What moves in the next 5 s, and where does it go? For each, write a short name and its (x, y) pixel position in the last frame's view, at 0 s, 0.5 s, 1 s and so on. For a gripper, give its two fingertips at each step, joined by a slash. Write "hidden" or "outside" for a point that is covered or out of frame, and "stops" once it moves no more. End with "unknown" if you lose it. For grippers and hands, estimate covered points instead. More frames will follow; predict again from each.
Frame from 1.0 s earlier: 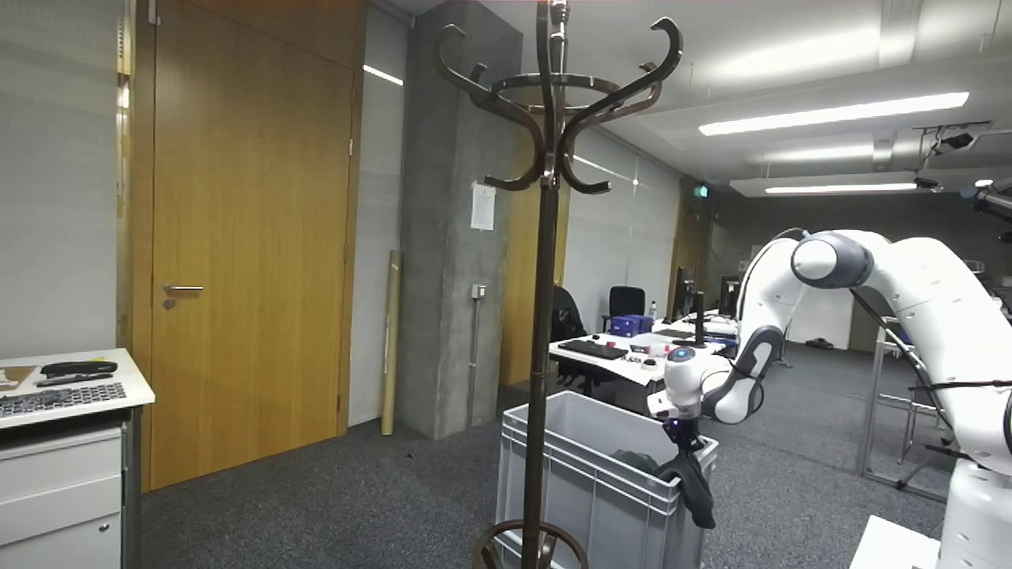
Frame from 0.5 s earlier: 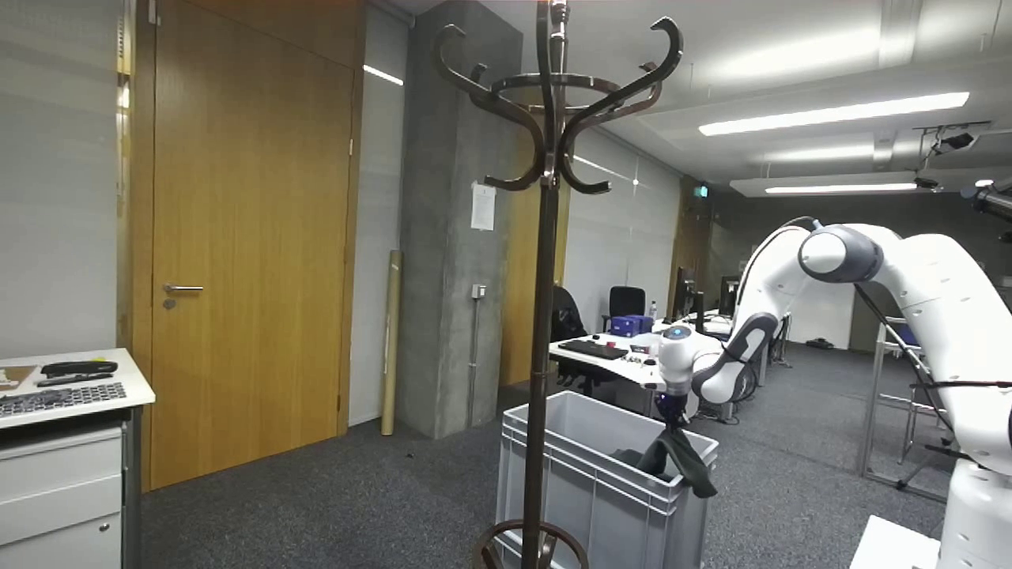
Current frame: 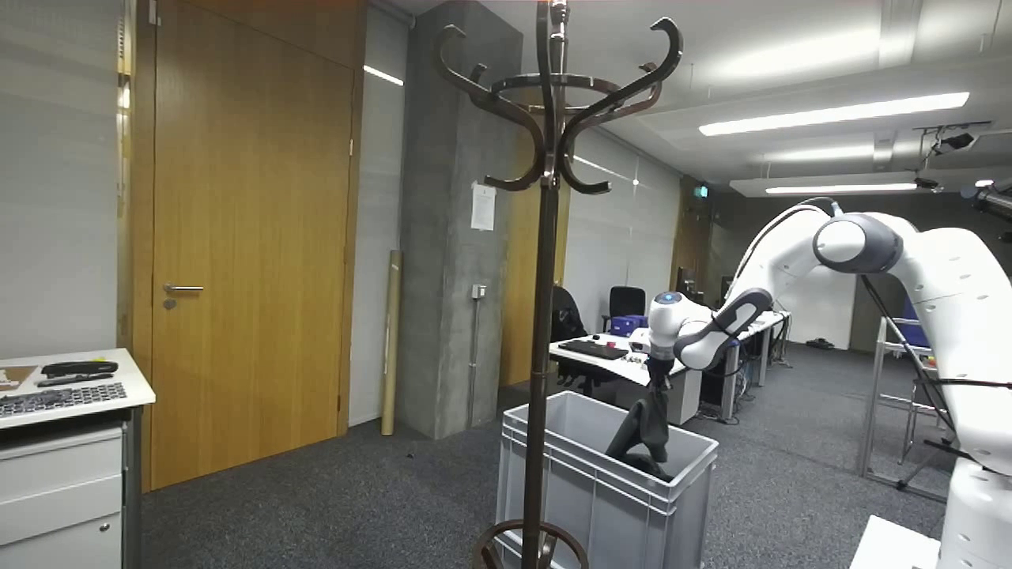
dark green cloth: (642, 435) (640, 450) (638, 466) stops
gripper: (657, 394)/(657, 395) (650, 381)/(652, 386) (646, 376)/(653, 394) (661, 380)/(669, 401) (699, 382)/(706, 403) (731, 380)/(738, 402) (758, 382)/(754, 399) (761, 365)/(750, 378) stops

